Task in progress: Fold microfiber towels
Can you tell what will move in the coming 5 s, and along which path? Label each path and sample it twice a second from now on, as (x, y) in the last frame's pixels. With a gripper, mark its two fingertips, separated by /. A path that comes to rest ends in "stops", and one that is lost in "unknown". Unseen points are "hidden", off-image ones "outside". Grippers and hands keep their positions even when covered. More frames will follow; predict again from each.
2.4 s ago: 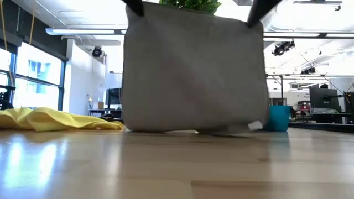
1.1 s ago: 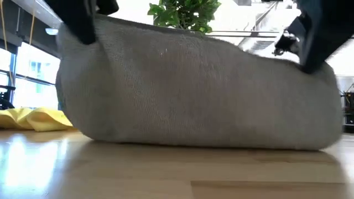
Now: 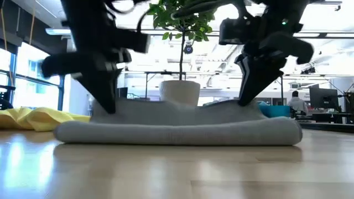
gray microfiber towel: (178, 126) (180, 128) (181, 130) (185, 131) (194, 131) (195, 131) (196, 131) (205, 133) (218, 137) stops
robot's left gripper: (114, 107)/(113, 107) (124, 109)/(124, 109) (112, 108)/(110, 112) (105, 115)/(100, 118) (85, 114)/(79, 117) (77, 114)/(70, 117) (74, 114)/(66, 117) (70, 115)/(61, 117) (73, 115)/(62, 117) (66, 114)/(54, 117) (45, 114)/(27, 117)
robot's right gripper: (241, 105)/(241, 105) (240, 109)/(240, 109) (258, 111)/(256, 109) (249, 125)/(252, 126) (255, 136)/(258, 133) (228, 107)/(232, 107) (205, 121)/(210, 123) (243, 139)/(242, 138) (219, 92)/(216, 95) (196, 126)/(184, 117) (195, 150)/(185, 139)

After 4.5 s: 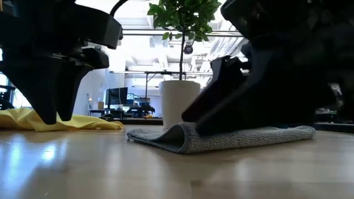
gray microfiber towel: (218, 137) (217, 137) (216, 137) (232, 133) (248, 128) (263, 125) (280, 123) (301, 131) (291, 131) (284, 132) (282, 134)
robot's left gripper: (66, 114)/(54, 117) (45, 114)/(27, 117) (46, 113)/(31, 116) (53, 112)/(38, 115) (53, 112)/(39, 115) (53, 111)/(39, 115) (54, 111)/(40, 114) (56, 111)/(42, 114) (58, 111)/(44, 114) (62, 110)/(48, 113) (59, 111)/(46, 113)
robot's right gripper: (196, 126)/(184, 117) (195, 150)/(185, 139) (197, 150)/(196, 149) (200, 82)/(200, 83) (239, 98)/(240, 98) (261, 105)/(262, 105) (280, 100)/(280, 100) (318, 118)/(325, 113) (338, 129)/(350, 123) (272, 123)/(283, 123) (252, 139)/(264, 140)

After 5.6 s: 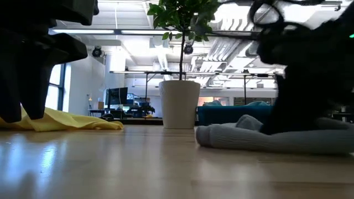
gray microfiber towel: (279, 137) (313, 144) (313, 144) (314, 145) (316, 146) (316, 147) (316, 147) (316, 147) (314, 145) (304, 144) (279, 138)
robot's left gripper: (37, 111)/(18, 113) (28, 110)/(7, 112) (18, 109)/outside (10, 109)/outside (10, 110)/outside (11, 109)/outside (10, 109)/outside (2, 106)/outside (5, 105)/outside stops
robot's right gripper: (265, 146)/(270, 146) outside (305, 76)/(306, 96) outside outside outside outside outside outside (349, 151)/(349, 151) (299, 142)/(299, 142)

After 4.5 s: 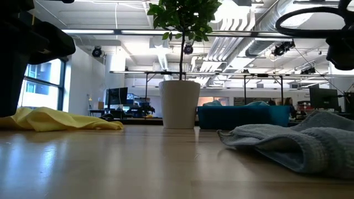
gray microfiber towel: (304, 144) (279, 138) (266, 110) (248, 99) (239, 97) (237, 103) stops
yellow microfiber towel: (51, 121) (51, 121) (51, 121) (51, 121) (51, 121) (51, 121) (51, 121) (51, 121) (51, 121) (57, 121) (64, 122)
robot's left gripper: (5, 105)/outside (5, 105)/outside (33, 106)/(7, 107) (81, 110)/(68, 112) (93, 112)/(83, 114) (92, 112)/(81, 114) (124, 101)/(121, 105) (86, 78)/(85, 84) (52, 108)/(50, 110) (58, 123)/(58, 125) (73, 128)/(73, 129)
robot's right gripper: (349, 151)/(349, 151) (299, 142)/(299, 142) (271, 90)/(271, 90) (246, 73)/(246, 73) (233, 82)/(233, 82) (233, 93)/(233, 90) (236, 76)/(238, 69) (251, 79)/(254, 72) (275, 79)/(278, 73) (269, 104)/(273, 99) (258, 101)/(262, 98)

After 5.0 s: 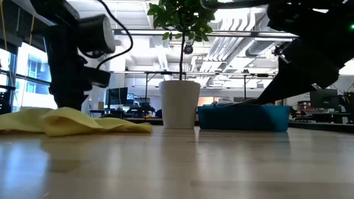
yellow microfiber towel: (64, 122) (82, 125) (82, 125) (82, 125) (83, 126) (84, 123) (84, 121) (83, 123) (83, 124) (83, 125) (83, 121)
robot's left gripper: (73, 128)/(73, 129) (147, 51)/(145, 43) (100, 74)/(96, 69) (90, 84)/(80, 79) (100, 110)/(88, 124) (84, 110)/(80, 119) (91, 102)/(88, 109) (68, 101)/(63, 109) (77, 98)/(77, 103) (79, 126)/(80, 136) (70, 117)/(69, 118)
robot's right gripper: (258, 101)/(262, 98) (235, 96)/(240, 93) (216, 93)/(224, 92) (215, 95)/(222, 94) (214, 97)/(221, 95) (213, 97)/(220, 96) (212, 96)/(219, 95) (212, 96)/(219, 95) (212, 96)/(219, 95) (212, 97)/(220, 95) (209, 95)/(217, 94)

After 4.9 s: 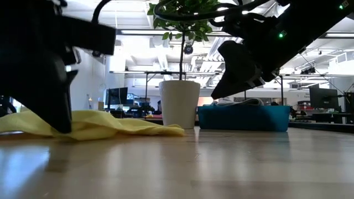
yellow microfiber towel: (83, 125) (81, 105) (69, 86) (64, 84) (64, 78) (74, 74) (106, 66) (177, 66) (174, 74) (184, 70) (179, 76)
robot's left gripper: (71, 125)/(71, 126) (77, 51)/(77, 51) (67, 4)/(67, 4) (53, 0)/(52, 0) outside outside outside outside (136, 19)/(136, 19) (138, 12)/(138, 12) (138, 8)/(138, 8)
robot's right gripper: (212, 97)/(220, 95) (176, 96)/(182, 92) (140, 93)/(144, 93) (144, 98)/(148, 97) (165, 134)/(169, 131) (170, 129)/(170, 128) (201, 57)/(201, 57) (225, 38)/(225, 38) (238, 34)/(238, 34) (235, 29)/(235, 29) (240, 40)/(240, 40)

